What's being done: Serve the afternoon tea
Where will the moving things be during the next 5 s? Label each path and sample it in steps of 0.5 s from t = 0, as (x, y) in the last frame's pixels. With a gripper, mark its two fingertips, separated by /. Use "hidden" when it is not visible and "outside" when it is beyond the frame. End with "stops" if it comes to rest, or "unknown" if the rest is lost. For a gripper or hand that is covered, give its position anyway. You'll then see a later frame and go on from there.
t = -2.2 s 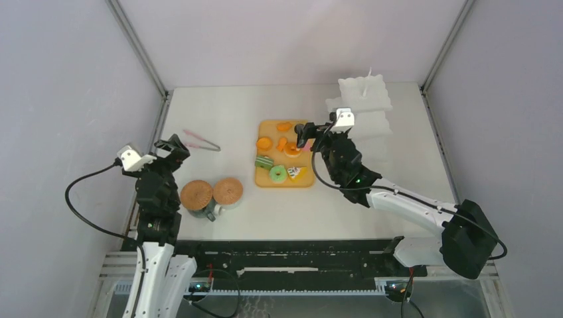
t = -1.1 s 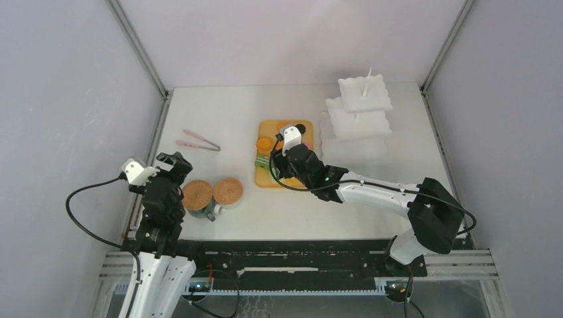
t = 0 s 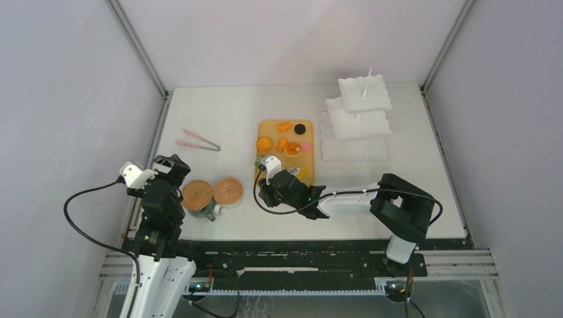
white mug with woven coaster lid: (228, 192) (228, 192) (228, 192) (228, 192) (226, 187) (221, 179) (215, 175) stops
right gripper: (265, 205)/(261, 189) (255, 210)/(250, 200) (247, 211)/(243, 205) (240, 209)/(236, 205) (238, 201)/(235, 196) (230, 192)/(228, 187) (225, 187)/(222, 183) (227, 185)/(225, 180) (233, 180)/(230, 175) (228, 173)/(226, 168) (226, 173)/(223, 168)

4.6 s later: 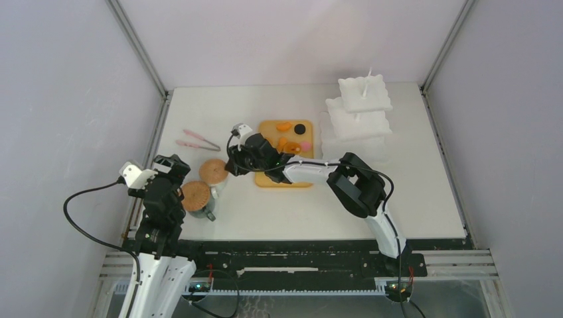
left gripper: (176, 155)/(157, 157) (176, 155)/(157, 157) (175, 155)/(157, 157) (181, 148)/(163, 145) (184, 136)/(169, 127) (188, 126)/(175, 141) (190, 127)/(177, 145) (191, 130)/(179, 148) (192, 132)/(181, 150) (192, 134)/(183, 151) (192, 139)/(186, 150)
right gripper: (228, 172)/(225, 167) (225, 173)/(222, 168) (222, 175)/(218, 169) (219, 129)/(209, 121) (229, 139)/(220, 133) (236, 149)/(226, 143) (241, 151)/(231, 145) (246, 152)/(235, 145) (248, 153)/(238, 146) stops

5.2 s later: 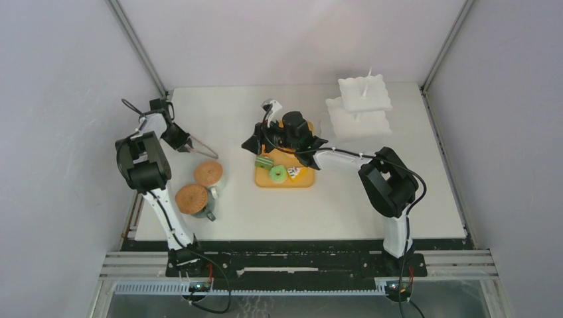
pink-tipped metal tongs: (198, 145) (197, 147) (195, 131) (203, 100) (238, 122) (258, 149) (265, 161) (269, 163) (271, 166) (276, 176) (287, 186)
left gripper: (192, 141)/(188, 150) (192, 145)/(190, 150) (188, 128)/(187, 133) (195, 94)/(193, 99) (232, 117)/(230, 122) (255, 150)/(253, 155) (263, 163)/(260, 169) (262, 167)/(259, 172) (260, 170)/(257, 175) (251, 153)/(244, 164) (239, 141)/(228, 155)
right gripper: (252, 153)/(242, 146) (252, 153)/(242, 146) (255, 155)/(244, 147) (256, 159)/(245, 144) (267, 173)/(259, 153) (270, 185)/(265, 164) (272, 186)/(269, 166) (279, 181)/(278, 165) (285, 177)/(283, 165) (286, 183)/(283, 173) (296, 191)/(292, 183)

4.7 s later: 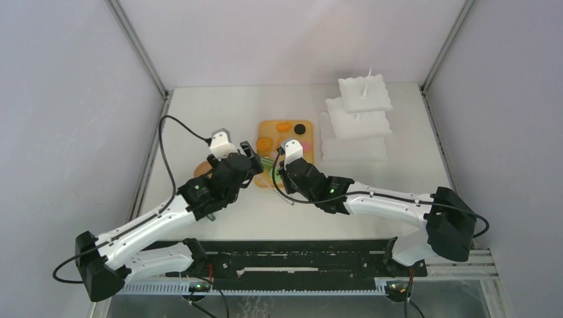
pink-tipped metal tongs: (279, 182) (294, 190) (288, 211) (276, 214) (269, 212) (268, 213) (268, 213) (268, 213) (268, 211) (268, 207) (273, 206)
left gripper: (246, 142)/(236, 156) (233, 139)/(221, 153) (229, 137)/(216, 151) (224, 138)/(211, 151) (222, 141)/(202, 152) (226, 147)/(198, 155) (230, 156)/(200, 162) (228, 158)/(199, 165) (228, 158)/(199, 165) (228, 161)/(198, 167) (229, 165)/(198, 170)
right gripper: (286, 188)/(282, 178) (304, 194)/(301, 187) (299, 210)/(295, 205) (284, 213)/(274, 202) (275, 214)/(262, 196) (278, 218)/(264, 198) (279, 223)/(263, 205) (279, 225)/(262, 208) (279, 223)/(264, 206) (279, 219)/(267, 202) (282, 220)/(272, 204)

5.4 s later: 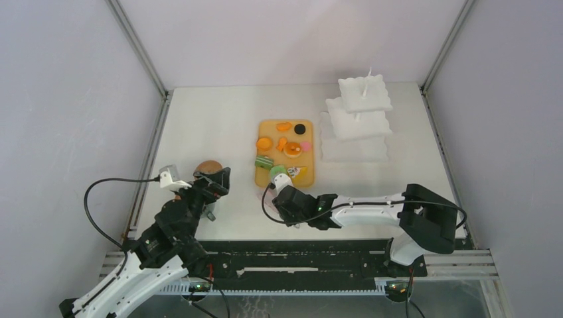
pink-tipped metal tongs: (281, 206) (295, 200) (298, 195) (293, 196) (291, 195) stops
left gripper: (229, 168)/(198, 172) (232, 169)/(200, 174) (233, 169)/(201, 174) (234, 169)/(202, 174) (238, 168)/(205, 172) (242, 167)/(209, 170) (246, 166)/(212, 168) (247, 167)/(214, 170) (249, 169)/(216, 171) (246, 168)/(214, 171) (244, 168)/(212, 171)
right gripper: (285, 220)/(280, 205) (296, 217)/(298, 204) (297, 210)/(304, 202) (293, 209)/(300, 201) (290, 205)/(298, 197) (287, 200)/(296, 193) (284, 197)/(294, 189) (283, 203)/(298, 195) (282, 210)/(302, 200) (284, 213)/(301, 203) (287, 213)/(300, 204)

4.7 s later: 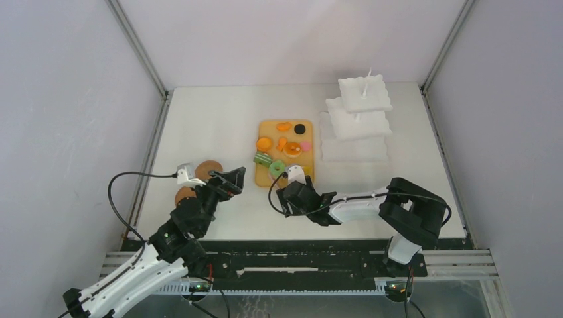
right gripper: (285, 214)/(301, 204) (288, 213)/(298, 204) (290, 213)/(297, 205) (290, 210)/(297, 202) (288, 205)/(296, 198) (286, 204)/(295, 196) (284, 203)/(295, 196) stops

